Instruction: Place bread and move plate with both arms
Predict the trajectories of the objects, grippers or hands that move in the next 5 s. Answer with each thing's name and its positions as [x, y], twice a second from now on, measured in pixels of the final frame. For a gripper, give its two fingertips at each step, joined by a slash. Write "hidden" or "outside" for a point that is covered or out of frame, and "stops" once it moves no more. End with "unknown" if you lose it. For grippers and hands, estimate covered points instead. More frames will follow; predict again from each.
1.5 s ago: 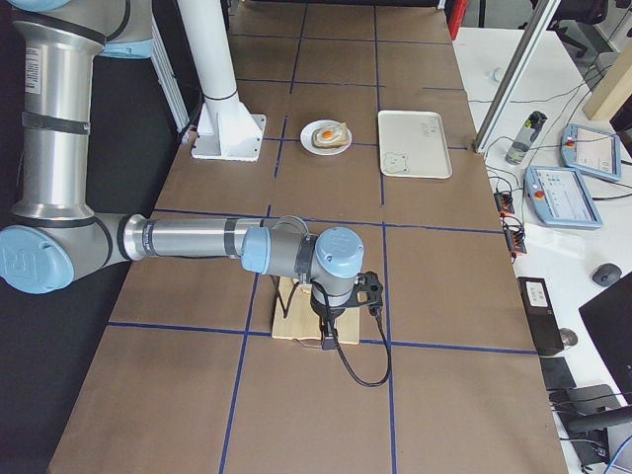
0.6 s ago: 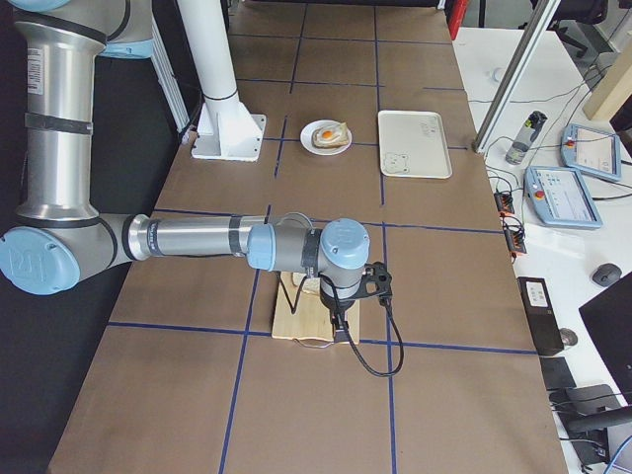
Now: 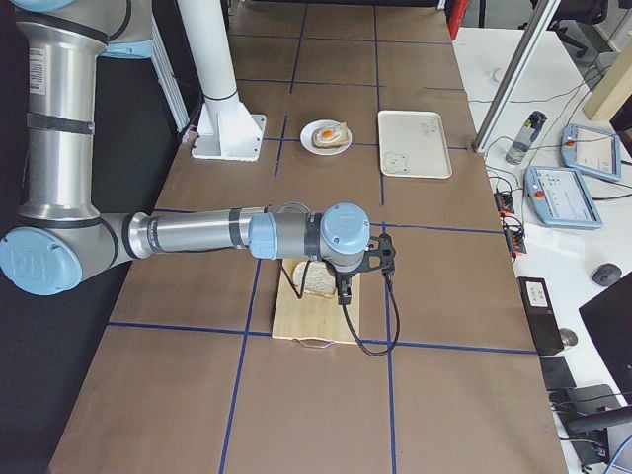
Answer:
plain bread slice: [315, 279] [315, 279] [315, 279] [316, 279] [317, 279] [319, 279] [319, 279] [318, 275] [317, 267] [316, 257] [328, 222]
robot's right gripper: [341, 260]/[343, 295] [336, 247]/[336, 279] [326, 261]/[321, 291] [314, 267]/[308, 292] [308, 273]/[303, 296] [305, 275]/[301, 295] [305, 277]/[301, 293] [303, 281]/[302, 288] [301, 280]/[301, 281] [304, 262]/[303, 264] [323, 218]/[323, 219]

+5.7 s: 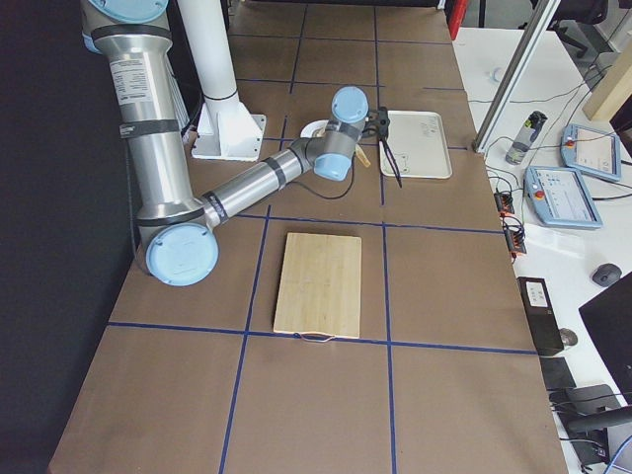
plain bread slice: [357, 152] [350, 122] [345, 118] [342, 120] [340, 122] [338, 125] [336, 128] [334, 131] stops
robot's right gripper: [352, 132]/[352, 132] [341, 107]/[341, 107] [336, 108]/[336, 109] [334, 112]/[334, 113] [329, 121]/[329, 122] [329, 125]/[329, 125] [328, 132]/[328, 133] [325, 137]/[325, 137] [323, 139]/[324, 140] [329, 134]/[331, 147] [353, 142]/[357, 162]

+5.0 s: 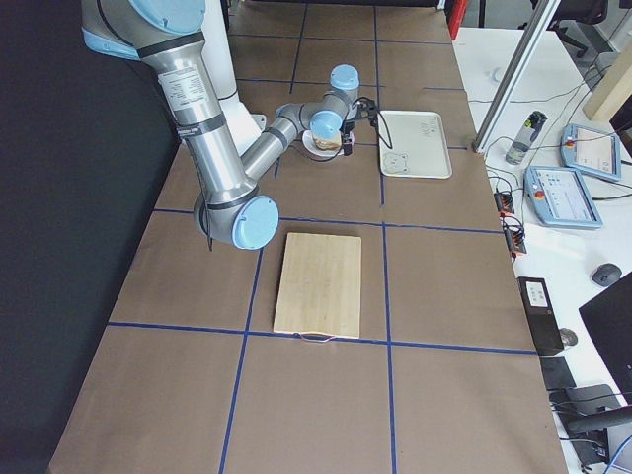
robot's left gripper: outside outside/[364, 0] [359, 22]/[358, 28] [343, 61]/[344, 64] [336, 92]/[340, 89] [332, 112]/[337, 106] [326, 123]/[331, 117] [324, 128]/[327, 124] [323, 129]/[325, 126] [322, 131]/[324, 128] [320, 132]/[321, 130]
robot's right gripper: [352, 141]/[356, 161] [368, 187]/[382, 207] [337, 259]/[354, 288] [314, 286]/[328, 318] stops

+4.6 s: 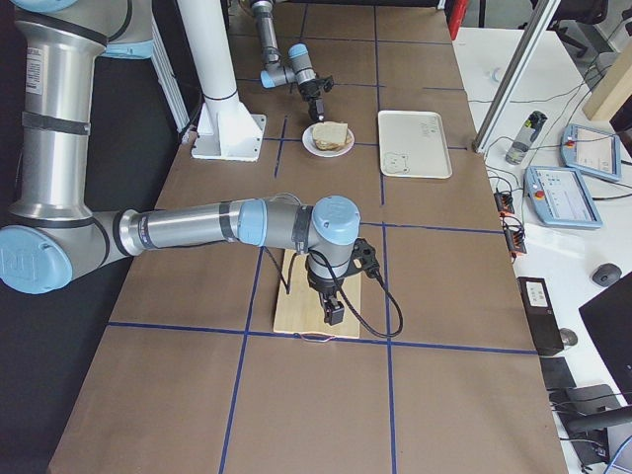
plain bread slice: [330, 133] [339, 127] [348, 121] [357, 115] [389, 122] [422, 129] [421, 135] stops
white plate with egg toast: [328, 139] [337, 132] [347, 126] [356, 119] [388, 125] [420, 132] [417, 136] stops
robot's left gripper: [321, 131]/[323, 128] [320, 132]/[321, 130] [321, 125]/[321, 124] [345, 112]/[346, 111] [389, 115]/[390, 115] [403, 127]/[404, 127] [396, 131]/[405, 122] [386, 123]/[397, 118] [372, 95]/[377, 102] [371, 42]/[366, 57] outside/[359, 7]

